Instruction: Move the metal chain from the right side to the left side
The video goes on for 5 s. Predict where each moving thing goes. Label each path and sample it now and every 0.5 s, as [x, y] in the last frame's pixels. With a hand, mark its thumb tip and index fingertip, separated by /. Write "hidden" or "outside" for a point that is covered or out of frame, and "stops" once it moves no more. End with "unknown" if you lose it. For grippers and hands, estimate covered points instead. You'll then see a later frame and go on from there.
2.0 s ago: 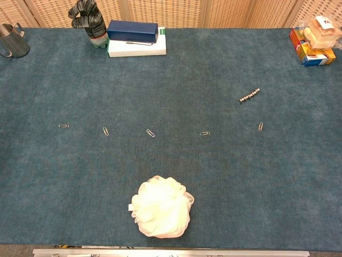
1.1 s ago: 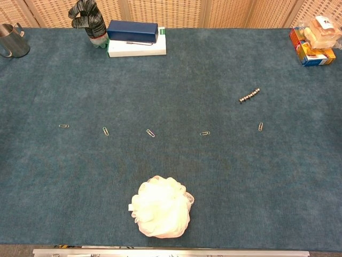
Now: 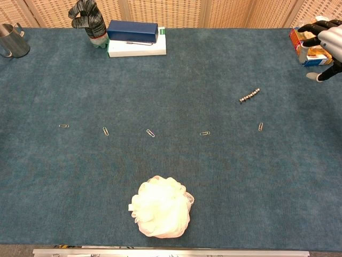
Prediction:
beaded metal chain: [250, 95] [250, 95] [250, 95] [250, 95] [250, 95] [250, 95] [250, 95] [250, 95] [252, 94] [264, 98] [279, 113]
right robot hand: [307, 76]/[302, 62] [287, 82]/[282, 70] [272, 90]/[267, 80] [263, 92]/[259, 83] [259, 92]/[255, 86] [256, 94]/[253, 89] [256, 94]/[252, 90] [256, 94]/[253, 90] [258, 92]/[256, 89] [271, 96]/[269, 92] [286, 110]/[284, 106]

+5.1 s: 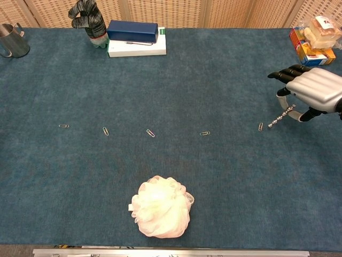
beaded metal chain: [282, 116] [270, 117] [246, 116] [223, 118] [209, 112] [188, 94] [154, 86] [154, 95] [164, 105] stops
silver paper clip: [261, 127] [256, 126] [233, 126] [212, 127] [199, 121] [177, 104] [145, 96] [142, 101] [151, 108] stops
silver paper clip: [205, 133] [205, 133] [205, 133] [204, 132] [195, 123] [174, 105] [141, 97] [138, 102] [146, 109] stops
left robot hand: outside outside outside outside outside outside outside outside outside [12, 105]/[16, 68] [64, 101]/[74, 67]
right robot hand: [289, 113]/[286, 109] [277, 114]/[274, 110] [253, 113]/[250, 109] [229, 114]/[226, 110] [215, 108]/[211, 104] [193, 90]/[190, 87] [158, 81]/[155, 78] [167, 83]/[147, 57] [211, 77]/[182, 29] [280, 59]/[261, 2] [317, 64]/[302, 3]

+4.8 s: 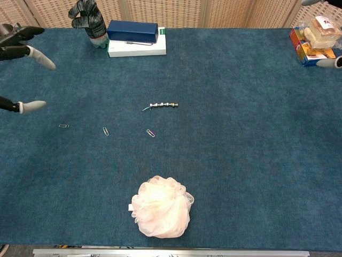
left robot hand: [45, 103]/[55, 68] [91, 99]/[104, 66] [115, 93]/[126, 70] [135, 95]/[143, 79] [153, 103]/[159, 90] [159, 103]/[164, 91] [164, 100]/[167, 91] [169, 101]/[169, 94] [171, 103]/[171, 96] [170, 105]/[171, 97] [170, 106]/[171, 99]

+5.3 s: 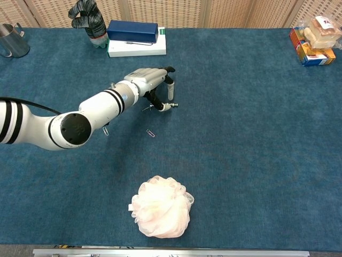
beaded metal chain: [164, 105] [164, 105] [164, 105] [164, 105] [164, 105] [164, 106] [164, 106] [164, 105] [163, 104] [156, 100] [144, 100]
silver paper clip: [151, 108] [151, 108] [151, 108] [151, 108] [151, 108] [150, 109] [150, 109] [151, 109] [150, 110] [142, 109] [131, 110]
silver paper clip: [146, 109] [146, 109] [146, 109] [146, 109] [146, 109] [146, 108] [146, 108] [146, 109] [147, 112] [141, 112] [130, 115]
left robot hand: [170, 107]/[170, 100] [170, 107]/[170, 100] [169, 108]/[168, 101] [169, 108]/[168, 102] [169, 108]/[167, 102] [169, 108]/[166, 103] [169, 108]/[167, 104] [169, 108]/[166, 104] [168, 106]/[165, 103] [161, 102]/[158, 98] [150, 102]/[146, 99]

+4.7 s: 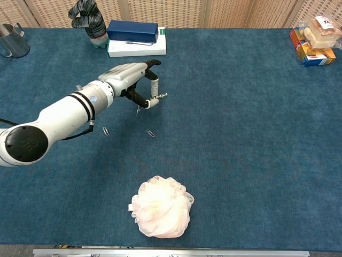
beaded metal chain: [153, 99] [140, 101] [130, 109] [122, 116] [118, 117] [118, 118] [118, 116] [115, 111] [109, 103] [87, 85] [71, 89]
silver paper clip: [139, 108] [127, 112] [118, 120] [110, 127] [105, 128] [106, 130] [105, 127] [102, 122] [97, 114] [75, 96] [60, 88]
silver paper clip: [137, 112] [126, 116] [117, 124] [109, 130] [105, 131] [105, 132] [105, 130] [103, 126] [98, 118] [77, 101] [59, 91]
silver paper clip: [106, 131] [106, 131] [106, 131] [106, 131] [106, 131] [106, 132] [106, 132] [105, 132] [101, 126] [81, 107] [44, 93]
left robot hand: [158, 101]/[155, 97] [146, 103]/[142, 99] [136, 111]/[132, 108] [127, 117]/[124, 114] [123, 119]/[120, 116] [123, 120]/[120, 117] [123, 118]/[119, 114] [120, 113]/[117, 109] [114, 105]/[111, 101] [93, 87]/[89, 84] [60, 83]/[58, 61]

